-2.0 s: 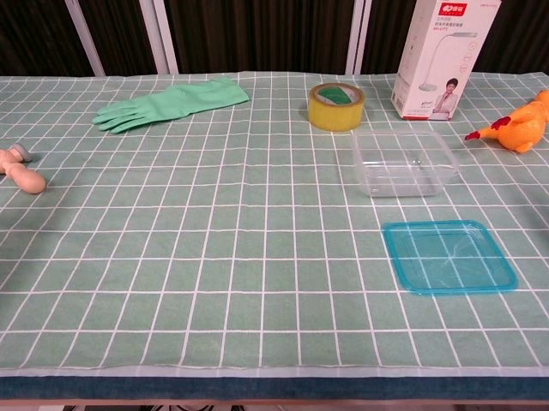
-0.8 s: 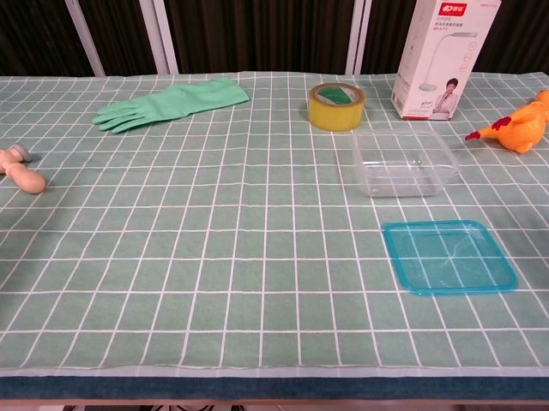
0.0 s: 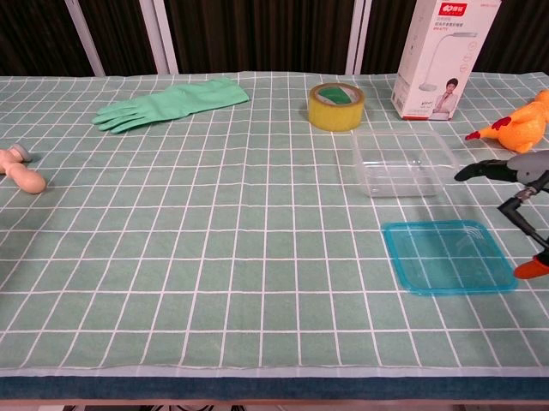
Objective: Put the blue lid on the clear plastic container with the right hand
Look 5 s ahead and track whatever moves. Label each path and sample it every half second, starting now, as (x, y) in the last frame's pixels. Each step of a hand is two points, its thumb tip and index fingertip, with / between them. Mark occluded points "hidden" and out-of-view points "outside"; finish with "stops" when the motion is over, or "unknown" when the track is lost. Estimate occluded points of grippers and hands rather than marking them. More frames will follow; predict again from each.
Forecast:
right robot hand: (516, 273)/(456, 178) (489, 284)/(434, 193) (471, 292)/(427, 218) (465, 286)/(419, 198) (467, 291)/(417, 202) (462, 293)/(424, 212) (458, 294)/(426, 215) (454, 295)/(423, 217) (449, 296)/(419, 219) (447, 296)/(418, 219) (445, 295)/(416, 220)

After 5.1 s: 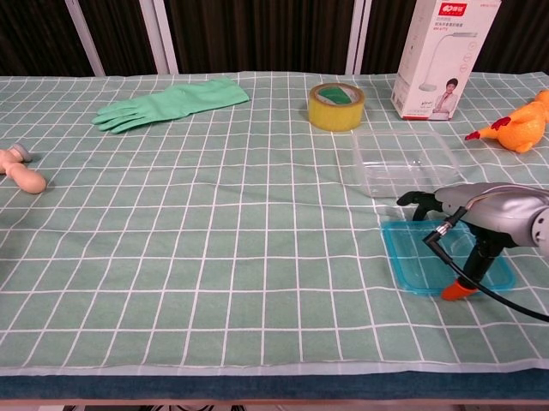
blue plastic lid: (448, 256) (447, 252) (454, 241) (485, 200) (494, 123) (453, 90) (424, 112) (407, 139) (403, 147) (402, 150) (400, 151)
right robot hand: (444, 295)/(416, 220) (446, 289)/(417, 215) (454, 278)/(421, 202) (484, 237)/(447, 161) (492, 156)/(460, 88) (446, 116)/(427, 62) (418, 136)/(401, 87) (400, 163)/(383, 114) (396, 171)/(379, 122) (396, 173)/(379, 125) (393, 175)/(376, 127)

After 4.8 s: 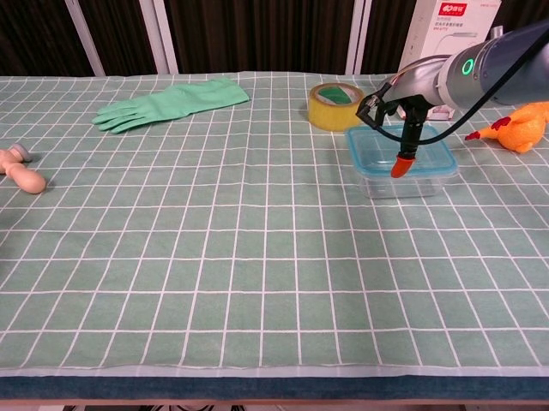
right robot hand: (395, 175)/(377, 127) (390, 175)/(373, 127) (390, 174)/(373, 126) (395, 172)/(377, 124) (400, 172)/(382, 125) (400, 173)/(382, 126) (400, 170)/(382, 122) (405, 157)/(385, 107) (451, 133)/(429, 97) (464, 119)/(457, 111) (464, 124)/(462, 122)

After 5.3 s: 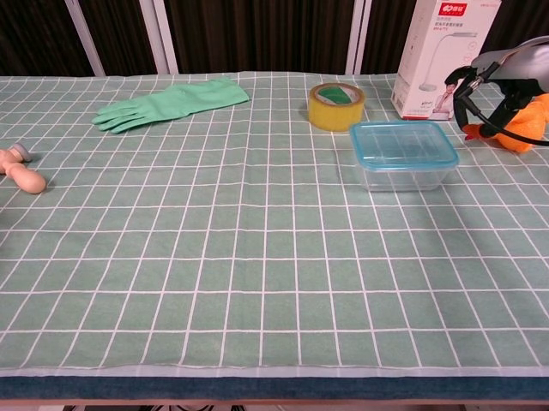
right robot hand: (464, 129)/(463, 128) (437, 140)/(435, 138) (440, 155)/(439, 153) (440, 161)/(439, 159) (428, 144)/(427, 142) (422, 129)/(421, 127) (419, 116)/(418, 113) (425, 132)/(425, 129) (421, 134)/(420, 131) (413, 137)/(412, 134) (402, 136)/(401, 134)

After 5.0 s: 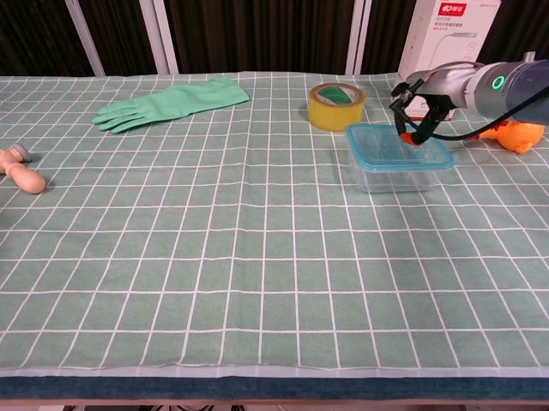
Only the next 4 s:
right robot hand: (402, 136)/(401, 134) (378, 101)/(377, 98) (359, 116)/(359, 113) (359, 129)/(358, 127) (360, 132)/(359, 130) (365, 135)/(364, 133) (366, 138)/(365, 136) (370, 135)/(365, 120) (398, 111)/(383, 47)

